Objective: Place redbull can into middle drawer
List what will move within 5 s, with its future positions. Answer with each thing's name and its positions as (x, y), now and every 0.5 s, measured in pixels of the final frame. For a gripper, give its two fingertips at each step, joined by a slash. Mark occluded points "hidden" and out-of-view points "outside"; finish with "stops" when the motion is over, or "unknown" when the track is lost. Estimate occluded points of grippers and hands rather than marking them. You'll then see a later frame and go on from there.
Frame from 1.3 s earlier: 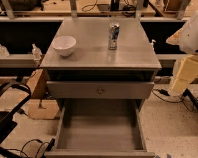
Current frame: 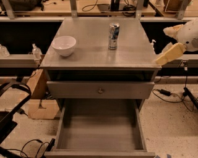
robot gripper: (155, 63)/(164, 30) (150, 60)/(161, 29) (145, 57)/(159, 28) (133, 50)/(148, 26) (127, 45)/(143, 25) (119, 42)/(134, 25) (109, 39)/(123, 25) (100, 35)/(111, 25) (100, 33)/(107, 25) (101, 32)/(107, 25) (103, 31)/(108, 23)

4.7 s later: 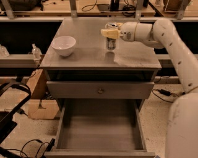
Red Bull can: (111, 36) (115, 34) (119, 47) (120, 65) (116, 78) (109, 93) (100, 107) (94, 116) (89, 124) (88, 125) (88, 126)
robot gripper: (102, 32)/(106, 25) (104, 30)/(108, 23) (108, 44)/(112, 34) (109, 62)/(113, 52) (105, 77)/(108, 67) (99, 92)/(102, 83) (92, 107)/(93, 98) (86, 116)/(88, 108) (82, 123)/(84, 116) (81, 124)/(84, 117) (81, 125)/(83, 118)

